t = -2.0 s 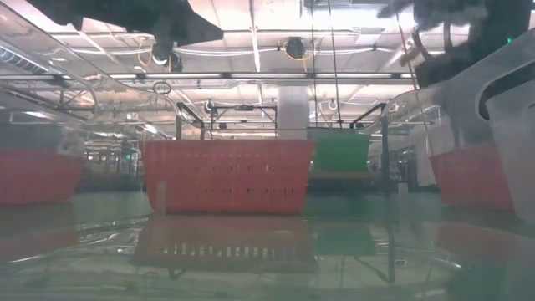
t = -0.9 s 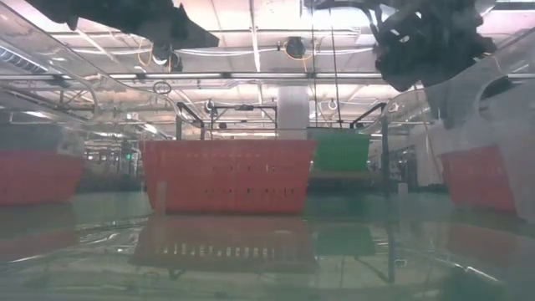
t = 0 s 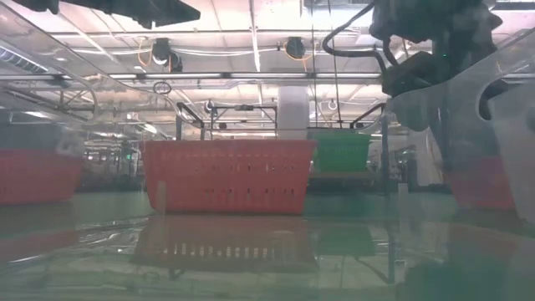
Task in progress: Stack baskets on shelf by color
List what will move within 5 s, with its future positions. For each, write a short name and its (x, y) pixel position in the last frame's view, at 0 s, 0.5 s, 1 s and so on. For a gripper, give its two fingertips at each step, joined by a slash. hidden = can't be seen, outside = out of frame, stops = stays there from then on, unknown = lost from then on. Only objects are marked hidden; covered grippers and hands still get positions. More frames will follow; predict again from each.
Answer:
red plastic basket: (495, 179) (493, 163) (369, 52) (298, 59) (289, 103) (280, 148) (280, 151) hidden hidden hidden hidden
robot's left gripper: (198, 15)/(199, 15) (198, 17)/(199, 17) (198, 17)/(199, 17) (197, 22)/(198, 21) (195, 34)/(196, 33) (194, 39)/(195, 38) (193, 42)/(194, 42) stops
robot's right gripper: (450, 160)/(467, 167) (467, 133)/(468, 134) outside (297, 42)/(297, 42) (264, 95)/(264, 95) (273, 138)/(273, 138) (276, 150)/(277, 150) (271, 152)/(271, 152) (270, 152)/(270, 151) (267, 98)/(263, 99) (304, 116)/(282, 106)

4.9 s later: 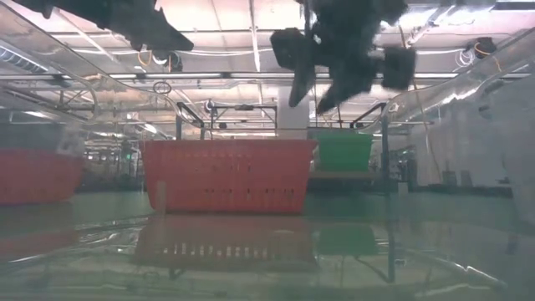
red plastic basket: (227, 176) (227, 176) (232, 176) (231, 114) (257, 57) (270, 102) (281, 120) (282, 134) (285, 154) stops
robot's left gripper: (192, 47)/(193, 46) (192, 46)/(193, 45) (192, 47)/(193, 46) (192, 49)/(193, 48) (192, 47)/(193, 47) (193, 39)/(195, 38) (191, 50)/(192, 50) (190, 53)/(191, 53) (189, 56)/(190, 56) stops
robot's right gripper: (313, 103)/(290, 98) (327, 134)/(301, 122) (319, 170)/(294, 158) (290, 72)/(289, 71) (283, 49)/(283, 49) (279, 67)/(279, 67) (293, 99)/(293, 99) (295, 120)/(295, 120) (299, 132)/(298, 132) (296, 143)/(294, 143) (262, 98)/(261, 100)

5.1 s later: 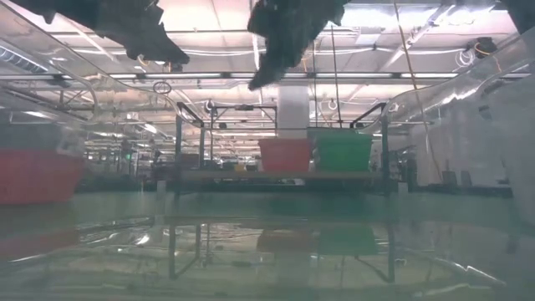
robot's left gripper: (187, 60)/(188, 59) (170, 54)/(170, 52) (137, 83)/(139, 82) (129, 104)/(131, 104) (117, 111)/(119, 111) (119, 109)/(121, 108) (148, 55)/(148, 53) stops
robot's right gripper: (255, 84)/(253, 89) (198, 51)/(193, 50) (140, 63)/(141, 61) (85, 103)/(88, 97) (69, 113)/(73, 105) (70, 134)/(69, 120) (62, 147)/(61, 119) (61, 154)/(58, 126) (63, 158)/(61, 129) (70, 174)/(64, 148) (61, 162)/(59, 136)

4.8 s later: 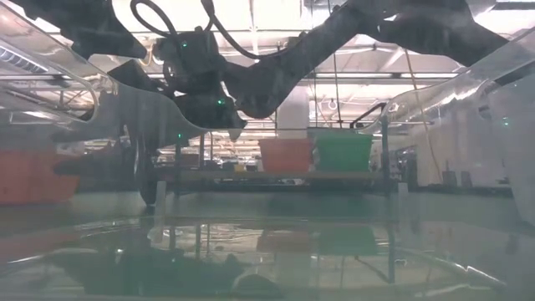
red plastic basket: (33, 176) (33, 176) (33, 176) (33, 176) (33, 176) (37, 157) (86, 158) (157, 144) (229, 125) (289, 117) (285, 126)
robot's left gripper: (147, 55)/(148, 53) (147, 54)/(148, 51) outside (158, 11)/(158, 8) (161, 16)/(161, 13) (159, 14)/(159, 11) outside outside outside outside outside
robot's right gripper: (62, 158)/(61, 132) (63, 162)/(60, 135) (65, 126)/(63, 106) (63, 148)/(59, 127) (62, 168)/(59, 145) (73, 176)/(69, 166) (103, 154)/(102, 153) (196, 58)/(196, 58) (266, 57)/(266, 57) (278, 105)/(278, 105) (275, 114)/(275, 114)

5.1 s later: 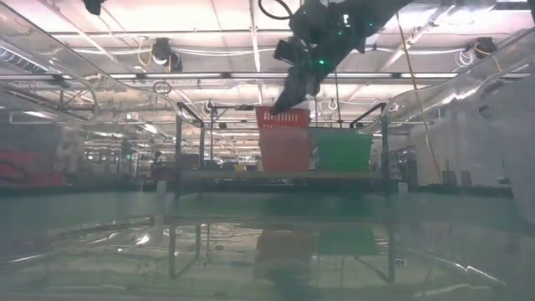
red plastic basket: (283, 126) (288, 141) (287, 145) (285, 148) stops
translucent white basket: (520, 152) (520, 152) (520, 152) (520, 152) (520, 152) (520, 152) (519, 152) (515, 154) (484, 154) (468, 157) (461, 160)
robot's right gripper: (272, 112)/(272, 112) (278, 127)/(278, 127) (271, 123)/(272, 122) (266, 59)/(266, 63) outside/(279, 3) (490, 38)/(464, 55) (510, 79)/(486, 84) (470, 89)/(445, 89) (457, 120)/(455, 120) (389, 97)/(390, 97) (445, 85)/(430, 97)

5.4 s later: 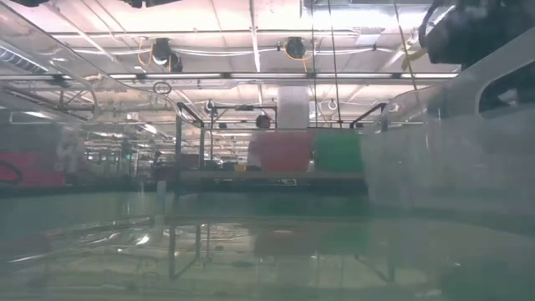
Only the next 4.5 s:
translucent white basket: (456, 163) (456, 163) (456, 163) (393, 100) (282, 38) (224, 78) (229, 104) (230, 121) (230, 138) (231, 149)
clear plastic bin: (278, 188) (278, 188) (278, 188) (249, 184) (234, 182) stops
robot's left gripper: outside outside outside outside outside outside stops
robot's right gripper: (510, 122)/(481, 137) outside/(507, 91) outside (516, 47)/(515, 48) outside (229, 62)/(229, 62) (231, 90)/(231, 90) (229, 112)/(229, 112) (232, 118)/(232, 118) (221, 106)/(225, 106)

